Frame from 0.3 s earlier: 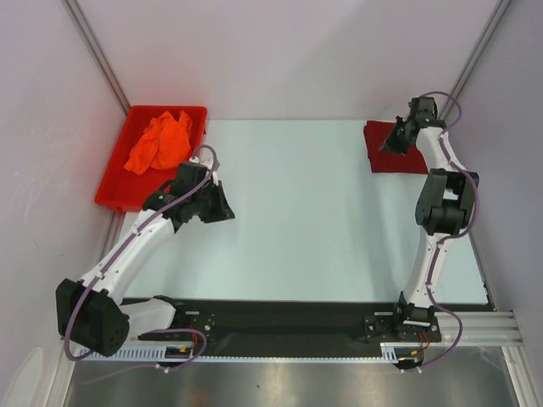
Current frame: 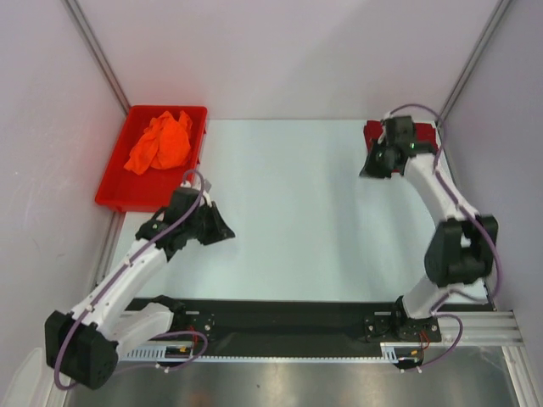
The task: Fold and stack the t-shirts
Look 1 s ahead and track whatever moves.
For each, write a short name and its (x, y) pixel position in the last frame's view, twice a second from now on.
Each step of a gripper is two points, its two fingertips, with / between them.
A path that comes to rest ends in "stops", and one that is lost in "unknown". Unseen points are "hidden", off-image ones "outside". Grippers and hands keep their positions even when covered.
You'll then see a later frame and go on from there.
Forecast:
robot's left gripper: (233, 235)/(233, 234) (242, 255)/(244, 254) (240, 257)/(242, 256)
robot's right gripper: (363, 174)/(363, 174) (345, 249)/(354, 254) (341, 256)/(353, 266)

